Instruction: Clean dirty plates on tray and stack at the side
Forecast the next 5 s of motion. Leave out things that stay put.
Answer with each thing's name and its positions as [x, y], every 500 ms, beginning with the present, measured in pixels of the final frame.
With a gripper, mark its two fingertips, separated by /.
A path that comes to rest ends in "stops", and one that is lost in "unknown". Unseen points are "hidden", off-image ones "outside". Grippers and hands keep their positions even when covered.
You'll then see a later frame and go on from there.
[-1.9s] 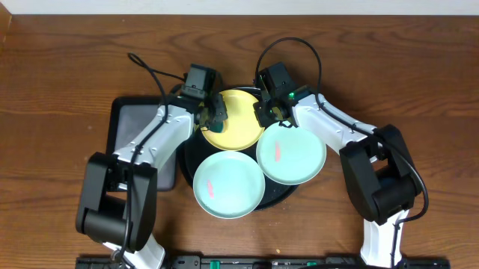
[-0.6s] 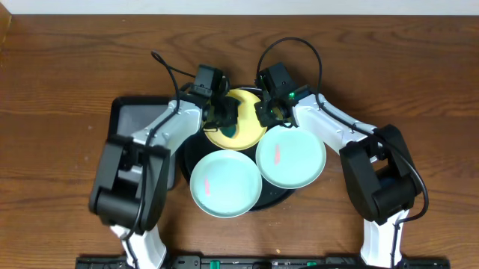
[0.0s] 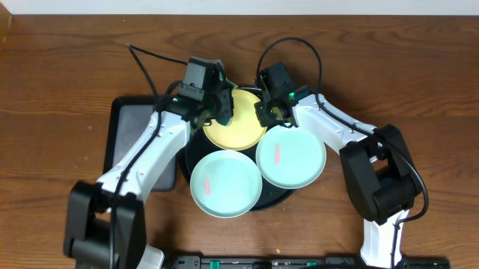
green and yellow sponge: [225, 105] [219, 124] [221, 126] [224, 123] [225, 110] [219, 120] [222, 124] [224, 123] [224, 122] [224, 121] [230, 124]
robot's left gripper: [224, 102]/[226, 102] [218, 115]/[220, 115] [222, 119]/[224, 119] [229, 121]/[231, 121] [220, 103]/[222, 103] [217, 110]/[219, 110] [222, 116]/[224, 115] [227, 117]/[229, 117] [241, 112]/[243, 112] [226, 109]/[228, 109] [226, 119]/[228, 119]

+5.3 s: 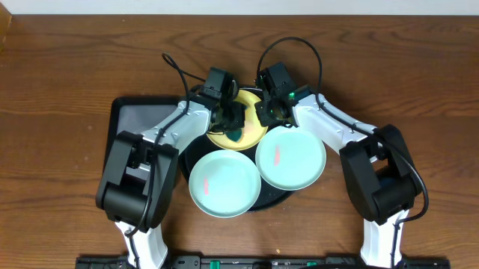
yellow plate: [236, 120] [236, 120] [236, 120] [236, 120] [236, 120] [235, 120] [235, 120] [234, 120] [237, 114] [230, 101] [189, 99]
green and yellow sponge: [234, 126] [242, 118] [229, 110] [230, 117] [221, 115] [165, 131] hidden hidden hidden hidden hidden
robot's left gripper: [240, 122]/[242, 122] [244, 113]/[246, 112] [226, 102]/[228, 102] [235, 110]/[237, 110] [228, 106]/[230, 106] [143, 133]/[146, 133] [126, 148]/[129, 147] [128, 151]/[131, 150] [129, 153]/[131, 152] [132, 153]/[135, 152] [133, 155]/[135, 154]
robot's right gripper: [266, 112]/[266, 112] [266, 112]/[266, 112] [266, 112]/[266, 112] [266, 112]/[266, 112] [260, 114]/[270, 111] [263, 116]/[268, 114] [264, 116]/[267, 115] [265, 114]/[265, 114] [265, 99]/[265, 99] [260, 94]/[260, 94] [222, 93]/[222, 93]

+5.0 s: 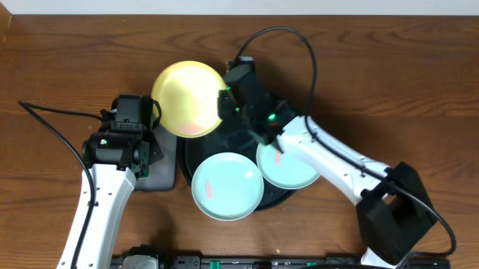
yellow plate: [189, 99] [156, 102] [149, 90] [146, 77] [150, 72] [149, 74] [152, 88] [170, 105] [233, 98] [316, 95] [353, 106]
robot's right gripper: [222, 93]/[222, 93] [192, 97]/[192, 97] [176, 84]/[176, 84] [177, 69]/[177, 69] [178, 69]/[178, 69] [178, 68]/[178, 68] [183, 80]/[183, 80] [188, 94]/[188, 94] [269, 90]/[269, 90] [363, 96]/[363, 96] [388, 118]/[388, 118]

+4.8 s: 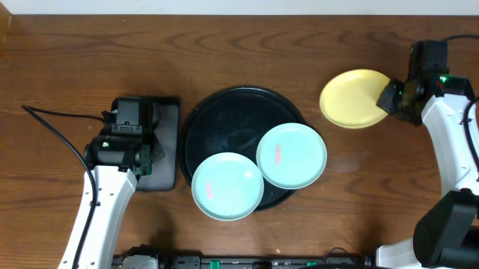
yellow plate: [356, 99] [348, 118] [346, 123] stops
mint green plate: [292, 156] [292, 156] [292, 156] [292, 156] [292, 156] [292, 156] [293, 156] [295, 156] [286, 138] [269, 114] [260, 119]
green and yellow sponge: [145, 160] [146, 158] [146, 158] [147, 159] [147, 159] [147, 157] [147, 157] [147, 157] [147, 157] [148, 155] [150, 144]
robot's left gripper: [136, 153]/[139, 152] [137, 150]/[139, 149] [138, 150]/[141, 149] [139, 151]/[141, 150] [139, 153]/[141, 152] [139, 150]/[141, 149] [139, 149]/[141, 148] [139, 149]/[141, 148] [139, 149]/[141, 148] [139, 147]/[142, 146] [141, 132]/[143, 131]
robot's right gripper: [391, 107]/[391, 107] [378, 133]/[378, 133] [357, 141]/[376, 148] [333, 142]/[349, 145] [324, 149]/[335, 150] [326, 155]/[333, 156] [325, 156]/[331, 156] [327, 157]/[327, 157] [323, 125]/[323, 125] [299, 111]/[299, 111] [291, 116]/[291, 116]

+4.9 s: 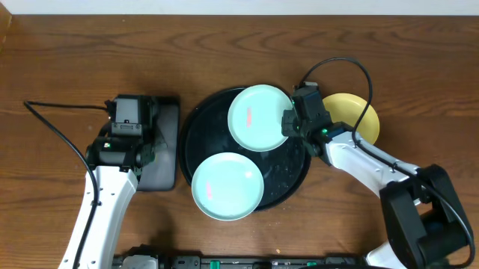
mint green plate: [261, 118] [257, 120] [252, 124] stops
green and yellow sponge: [148, 148] [157, 127] [178, 104] [203, 102] [220, 106] [229, 109] [232, 111] [233, 114] [233, 118] [232, 122] [232, 124]
robot's left gripper: [140, 138]/[142, 138] [154, 123]/[156, 122] [174, 102]/[176, 102] [203, 95]/[205, 95] [225, 98]/[227, 98] [227, 104]/[229, 104] [233, 106]/[235, 106] [233, 106]/[235, 106] [233, 109]/[235, 108] [228, 116]/[230, 116] [233, 118]/[235, 117]
robot's right gripper: [292, 115]/[292, 115] [288, 117]/[288, 117] [283, 120]/[283, 120] stops

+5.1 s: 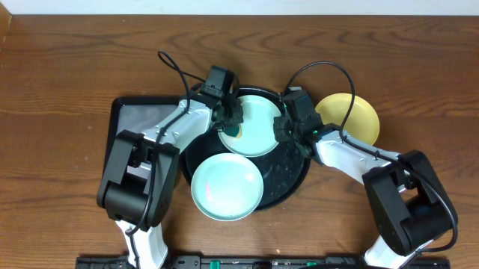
green and yellow sponge: [233, 124] [236, 123] [253, 117] [243, 96] [237, 111] [242, 116] [249, 115] [243, 113] [238, 112] [233, 118] [230, 127]
robot's left gripper: [234, 118]/[236, 117] [239, 118]/[241, 117] [254, 115]/[256, 115] [242, 95]/[244, 95] [235, 106]/[237, 106] [239, 110]/[241, 109] [258, 115]/[260, 115] [245, 100]/[247, 100] [236, 109]/[238, 109] [230, 109]/[233, 109] [234, 127]/[236, 127]

